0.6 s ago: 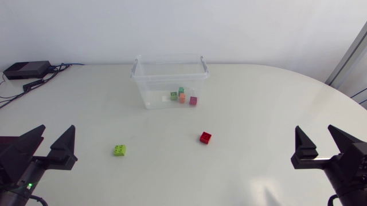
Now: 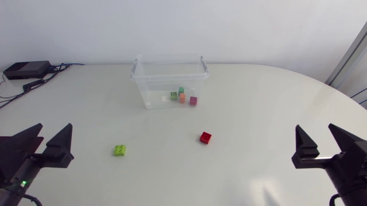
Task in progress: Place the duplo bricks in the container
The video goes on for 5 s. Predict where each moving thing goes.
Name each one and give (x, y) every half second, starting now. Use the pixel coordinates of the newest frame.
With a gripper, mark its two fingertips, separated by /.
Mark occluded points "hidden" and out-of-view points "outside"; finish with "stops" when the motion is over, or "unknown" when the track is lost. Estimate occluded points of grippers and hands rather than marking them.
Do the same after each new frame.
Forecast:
lime green duplo brick: (119, 151) (119, 151) (119, 151) (119, 151) (119, 151) (121, 150) (119, 132) (124, 91) (142, 66) (162, 83) (168, 96)
red duplo brick: (205, 138) (205, 138) (205, 138) (205, 138) (205, 138) (205, 138) (205, 138) (205, 138) (205, 124) (200, 86) (191, 72)
robot's left gripper: (45, 127)/(76, 128) (59, 118)/(88, 115) (85, 139)/(111, 138) (100, 148)/(124, 148) (106, 151)/(128, 152) (116, 153)/(126, 154) (116, 139)/(125, 140) (120, 88)/(129, 89) (142, 67)/(150, 68) (148, 62)/(166, 63) (111, 38)/(138, 37)
robot's right gripper: (292, 128)/(326, 127) (281, 108)/(313, 104) (256, 127)/(282, 122) (236, 133)/(259, 125) (226, 142)/(247, 131) (214, 142)/(232, 128) (205, 146)/(218, 132) (202, 148)/(211, 137) (207, 132)/(211, 127) (199, 97)/(205, 92) (187, 62)/(194, 59)

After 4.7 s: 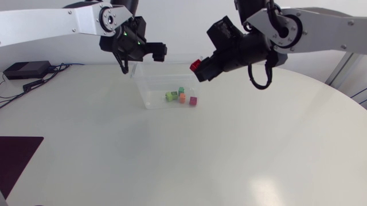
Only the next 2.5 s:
red duplo brick: (196, 66) (188, 76) (179, 85) (173, 93) stops
robot's left gripper: (142, 62)/(163, 62) (100, 53)/(129, 54) (73, 75)/(104, 79) (51, 88)/(85, 92) (40, 104)/(76, 109) (40, 118)/(75, 122)
robot's right gripper: (195, 76)/(201, 71) (180, 60)/(187, 57) (165, 69)/(180, 61) (196, 49)/(220, 39) (252, 71)/(282, 60) (294, 91)/(332, 84)

